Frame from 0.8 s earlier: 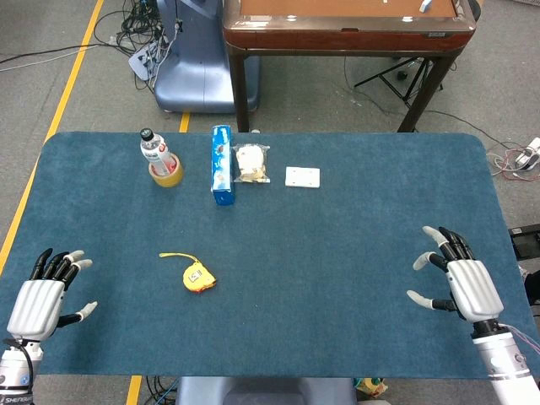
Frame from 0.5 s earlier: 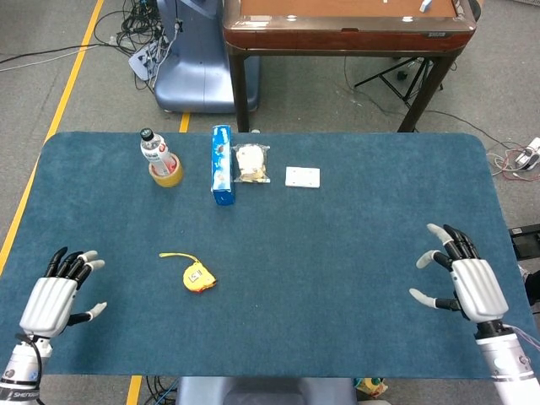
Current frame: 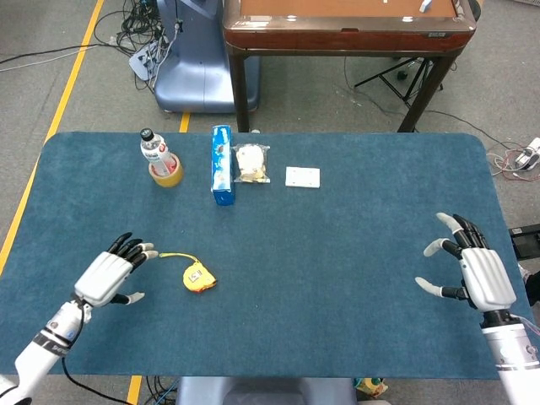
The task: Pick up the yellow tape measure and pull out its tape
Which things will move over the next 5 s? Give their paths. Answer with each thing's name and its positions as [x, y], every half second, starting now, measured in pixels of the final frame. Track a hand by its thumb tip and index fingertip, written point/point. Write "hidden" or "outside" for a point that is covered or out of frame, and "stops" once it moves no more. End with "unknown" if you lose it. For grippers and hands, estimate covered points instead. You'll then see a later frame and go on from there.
yellow tape measure: [198, 278] [198, 278] [198, 278] [197, 282] [198, 282] [199, 281] [202, 269] [206, 258] [216, 253] [225, 254] [227, 254]
left hand: [144, 294]/[158, 254] [180, 293]/[204, 259] [183, 294]/[208, 262] [181, 299]/[206, 267] [186, 296]/[206, 268] [191, 294]/[206, 267] [196, 285]/[206, 254] [202, 275]/[209, 241] [212, 272]/[218, 236] [221, 274]/[228, 237] [223, 273]/[229, 237]
right hand: [416, 278]/[425, 255] [422, 280]/[431, 256] [424, 281]/[434, 258] [424, 282]/[435, 258] [423, 281]/[434, 258] [421, 280]/[430, 257] [365, 275]/[369, 253] [310, 271]/[311, 249] [276, 265]/[276, 244] [257, 263]/[257, 239] [247, 262]/[246, 238]

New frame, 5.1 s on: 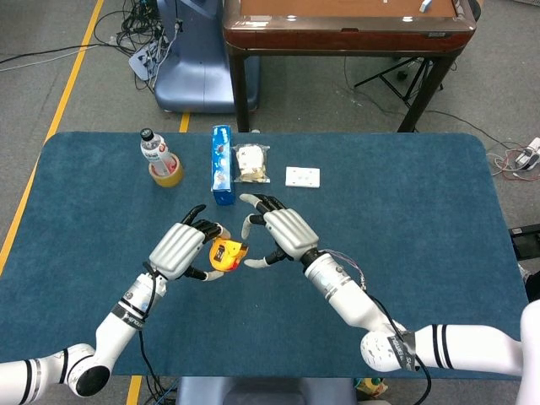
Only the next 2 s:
left hand: [224, 273]/[229, 237] [224, 272]/[229, 236] [218, 269]/[223, 234] stops
right hand: [245, 262]/[244, 238] [241, 263]/[240, 240] [244, 261]/[245, 245] [247, 255]/[249, 248] [248, 250]/[251, 247]

